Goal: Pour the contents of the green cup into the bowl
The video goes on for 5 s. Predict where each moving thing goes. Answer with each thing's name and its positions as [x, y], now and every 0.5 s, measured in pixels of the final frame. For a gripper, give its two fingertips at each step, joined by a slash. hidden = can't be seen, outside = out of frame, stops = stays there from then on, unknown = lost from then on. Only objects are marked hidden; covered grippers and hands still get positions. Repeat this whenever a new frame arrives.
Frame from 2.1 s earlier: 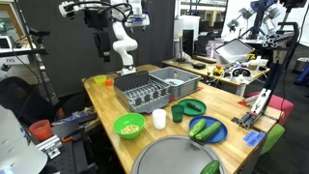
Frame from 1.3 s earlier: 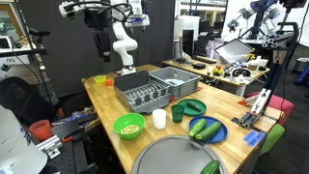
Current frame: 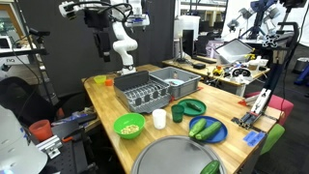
gripper: [108, 61]/[103, 57] [108, 61]/[103, 57] [109, 63]/[103, 59] [119, 69]/[113, 62] [131, 72]/[123, 65] [134, 74]/[125, 66] [134, 74]/[125, 66] [140, 78]/[132, 69] [158, 82]/[150, 75] [163, 82]/[156, 74] [163, 82]/[157, 74]

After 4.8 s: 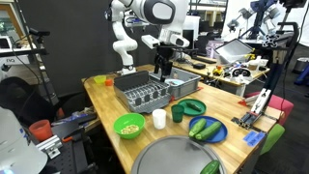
gripper: [163, 82]/[157, 74] [162, 81]/[157, 73] [169, 86]/[169, 75] [175, 94]/[178, 84] [175, 93]/[179, 84] [175, 103]/[180, 93] [170, 108]/[177, 98] [174, 108]/[181, 99] [175, 110]/[181, 101] [175, 115]/[181, 106] [176, 115]/[182, 105]

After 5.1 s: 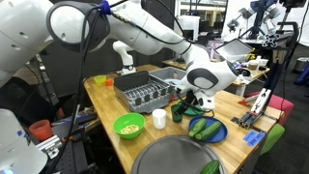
dark green cup: [177, 113] [177, 113] [177, 113] [177, 113] [177, 113] [176, 113] [175, 113] [175, 113] [176, 113] [179, 109] [186, 105]
gripper: [176, 115]/[182, 105] [177, 114]/[183, 104] [178, 115]/[184, 105] [178, 117]/[184, 108] [177, 116]/[183, 107] [175, 118]/[182, 109] [171, 116]/[177, 107] [169, 115]/[174, 106] [169, 114]/[174, 107] [172, 112]/[177, 105] [179, 106]/[183, 99]

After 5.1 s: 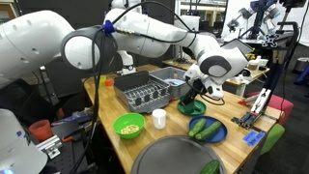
dark green cup: [188, 104] [187, 104] [187, 104] [186, 103] [186, 104] [184, 106] [177, 109] [169, 115] [167, 117] [167, 119] [160, 124]
gripper: [181, 106]/[185, 99] [182, 102]/[186, 96] [178, 103]/[184, 97] [178, 104]/[184, 97] [178, 104]/[184, 97] [177, 107]/[183, 100] [166, 108]/[173, 102] [157, 116]/[166, 110] [158, 116]/[166, 110] [158, 117]/[166, 110] [151, 123]/[161, 116]

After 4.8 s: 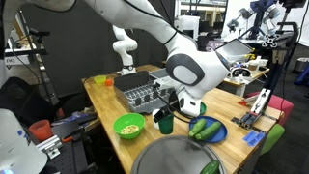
dark green cup: [166, 123] [151, 124] [141, 121] [138, 121] [134, 120] [131, 119] [132, 118] [129, 117] stops
gripper: [156, 122]/[165, 116] [141, 124]/[152, 117] [131, 121]/[142, 114] [131, 121]/[142, 114] [123, 119]/[134, 113] [121, 118]/[133, 115] [122, 119]/[134, 117] [119, 118]/[132, 117] [117, 116]/[130, 117] [116, 116]/[129, 119] [118, 117]/[131, 121]

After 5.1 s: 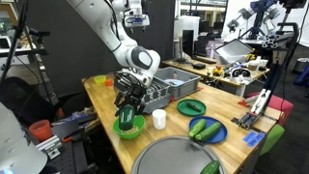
dark green cup: [127, 117] [128, 116] [128, 115] [127, 115] [126, 115] [124, 115] [124, 115] [123, 114] [122, 110] [122, 105] [123, 102]
gripper: [118, 117]/[130, 121] [119, 115]/[132, 120] [119, 114]/[132, 120] [119, 114]/[132, 120] [118, 115]/[131, 120] [116, 116]/[130, 121] [117, 117]/[132, 122] [117, 117]/[132, 121] [114, 114]/[129, 119] [114, 109]/[130, 114] [115, 105]/[131, 110]

